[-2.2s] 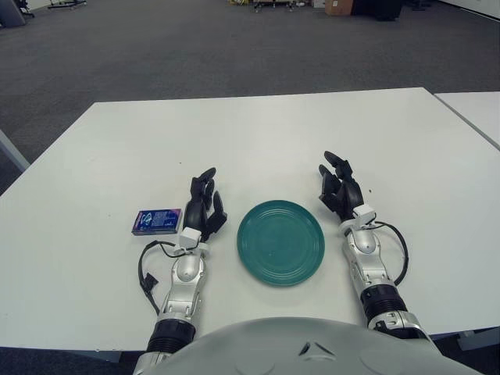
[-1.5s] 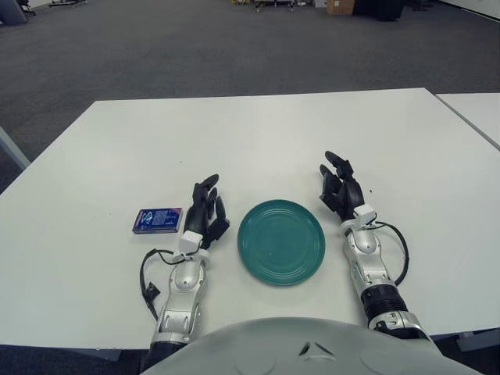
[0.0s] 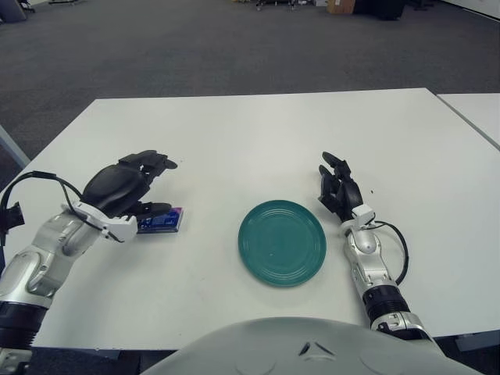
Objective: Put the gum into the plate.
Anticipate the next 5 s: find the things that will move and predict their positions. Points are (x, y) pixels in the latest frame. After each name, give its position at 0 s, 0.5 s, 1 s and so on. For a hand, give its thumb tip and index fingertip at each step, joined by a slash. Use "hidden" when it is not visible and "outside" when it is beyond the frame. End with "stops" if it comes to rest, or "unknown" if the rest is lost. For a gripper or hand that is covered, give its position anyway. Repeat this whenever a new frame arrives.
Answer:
blue gum pack: (159, 220) (159, 220) (159, 220) (159, 220) (162, 218) (163, 211) (163, 208) (161, 211) (160, 214) (167, 202) (180, 180)
left robot hand: (170, 207)/(176, 166) (166, 217)/(173, 175) (161, 226)/(170, 185) (156, 236)/(166, 195) (159, 235)/(169, 195) (159, 226)/(171, 192) (156, 220)/(172, 192) (152, 219)/(171, 194) (148, 217)/(171, 195) (155, 206)/(178, 185) (168, 189)/(191, 165)
right robot hand: (324, 176)/(323, 153) (328, 175)/(327, 153) (332, 175)/(331, 153) (336, 174)/(335, 153) (339, 174)/(339, 153) (340, 174)/(339, 153) (341, 174)/(340, 153) (342, 175)/(342, 154) stops

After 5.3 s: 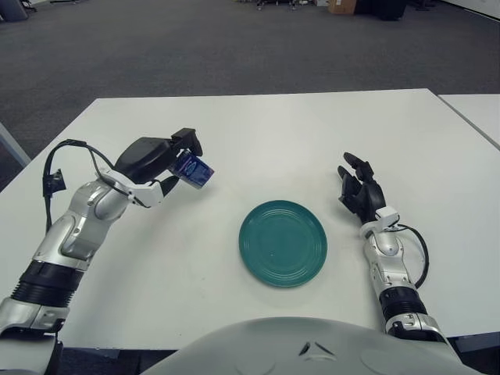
blue gum pack: (188, 166) (219, 170) (257, 177) (280, 191) (284, 202) (297, 222) (303, 242) (297, 242) stops
left robot hand: (177, 178)/(199, 154) (207, 183)/(231, 159) (245, 187)/(272, 167) (266, 198)/(295, 180) (271, 212)/(296, 191) (284, 231)/(307, 183) (278, 242)/(307, 178) (262, 232)/(286, 171) (226, 183)/(214, 144) (198, 188)/(191, 163) (193, 194)/(194, 171)

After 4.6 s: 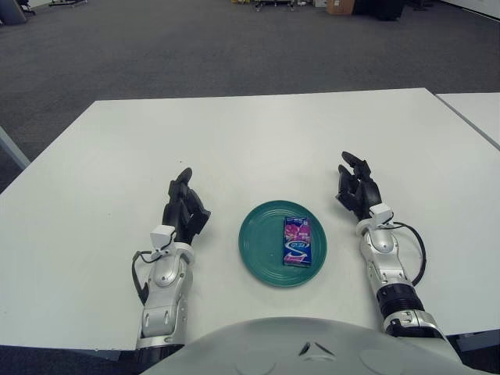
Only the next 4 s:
left robot hand: (192, 191)/(189, 169) (193, 194)/(195, 172) (194, 198)/(202, 174) (196, 199)/(208, 176) (199, 197)/(212, 175) (203, 200)/(214, 180) (205, 202)/(213, 182) stops

